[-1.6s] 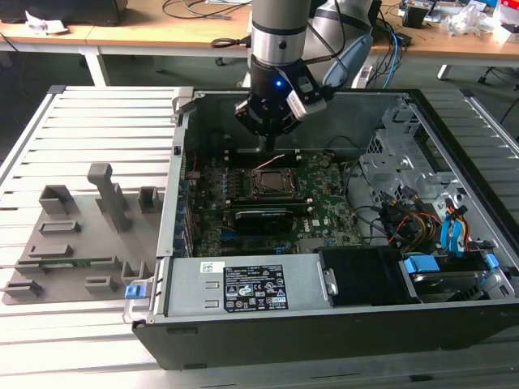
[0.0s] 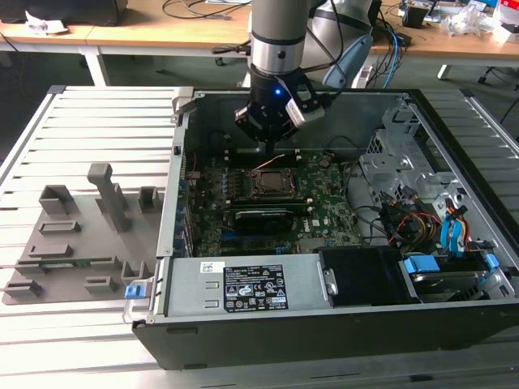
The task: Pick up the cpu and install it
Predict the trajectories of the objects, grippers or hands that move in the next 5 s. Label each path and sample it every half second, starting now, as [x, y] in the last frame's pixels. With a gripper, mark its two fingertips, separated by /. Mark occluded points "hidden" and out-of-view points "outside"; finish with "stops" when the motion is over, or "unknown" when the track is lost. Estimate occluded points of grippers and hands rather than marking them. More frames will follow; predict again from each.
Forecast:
gripper: [268, 158]/[268, 158] [268, 158]/[268, 158] [268, 159]/[268, 159] [268, 161]/[267, 161] [268, 162]/[267, 162] [267, 161]/[267, 161] [267, 160]/[267, 160] [267, 161]/[267, 161] [268, 163]/[268, 163] [272, 165]/[272, 165] [274, 166]/[273, 166]

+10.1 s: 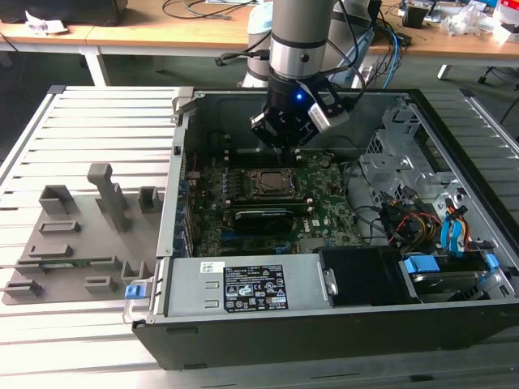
gripper: [283, 165]/[282, 165] [283, 167]/[283, 167] [285, 179]/[285, 179] [285, 187]/[285, 187] [268, 192]/[268, 192] [258, 197]/[258, 197] [254, 197]/[253, 198] [251, 198]/[250, 198] [250, 198]/[250, 198] [250, 197]/[249, 197] [253, 194]/[252, 194]

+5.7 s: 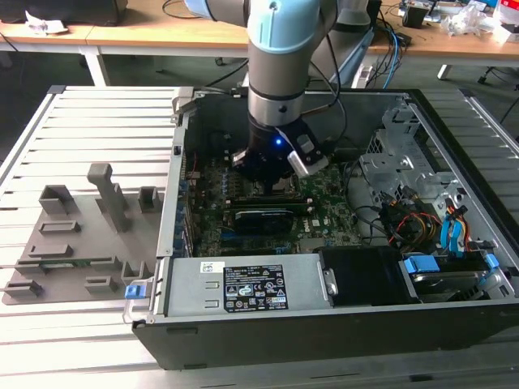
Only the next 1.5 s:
gripper: [267, 194]/[266, 194] [273, 186]/[273, 186] [274, 172]/[274, 172] [275, 163]/[275, 163]

